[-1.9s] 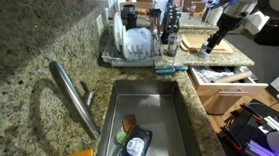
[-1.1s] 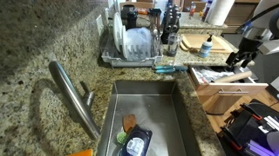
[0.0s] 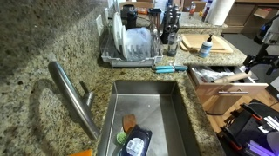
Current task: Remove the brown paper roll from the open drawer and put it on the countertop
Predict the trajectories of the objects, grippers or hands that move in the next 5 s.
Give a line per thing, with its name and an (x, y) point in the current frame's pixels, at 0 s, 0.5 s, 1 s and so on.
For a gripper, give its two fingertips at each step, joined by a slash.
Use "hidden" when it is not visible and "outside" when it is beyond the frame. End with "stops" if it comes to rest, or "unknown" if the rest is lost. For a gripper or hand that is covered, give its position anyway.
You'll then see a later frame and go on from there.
gripper: (266, 74)/(247, 73) outside/(262, 77) outside/(267, 78) outside/(273, 70) outside/(270, 67) (265, 72)/(252, 65) (261, 76)/(249, 70) (258, 77)/(246, 71) (256, 79)/(244, 72) (254, 80)/(243, 74) (254, 83)/(243, 77)

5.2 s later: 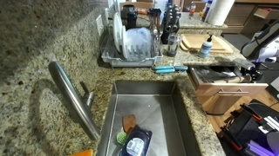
brown paper roll: (232, 80) (232, 79) (242, 70) (257, 57) (259, 54) (263, 37) (266, 21) (257, 18) (241, 19) (237, 21) (230, 25)
gripper: (252, 84)/(244, 79) (250, 82)/(247, 80) (259, 71)/(259, 71) outside (277, 59)/(277, 59) outside outside (277, 20)/(277, 20) (259, 23)/(258, 22) (251, 23)/(251, 23) (236, 27)/(236, 27)

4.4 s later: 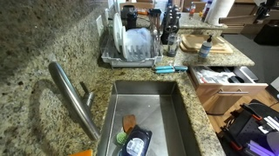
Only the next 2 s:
brown paper roll: (239, 20) (232, 25) (226, 30) (230, 42) (229, 43)
gripper: (255, 23)/(255, 23) (238, 25)/(238, 25) (242, 33)/(241, 33) (247, 31)/(242, 28) (245, 28)/(241, 24)

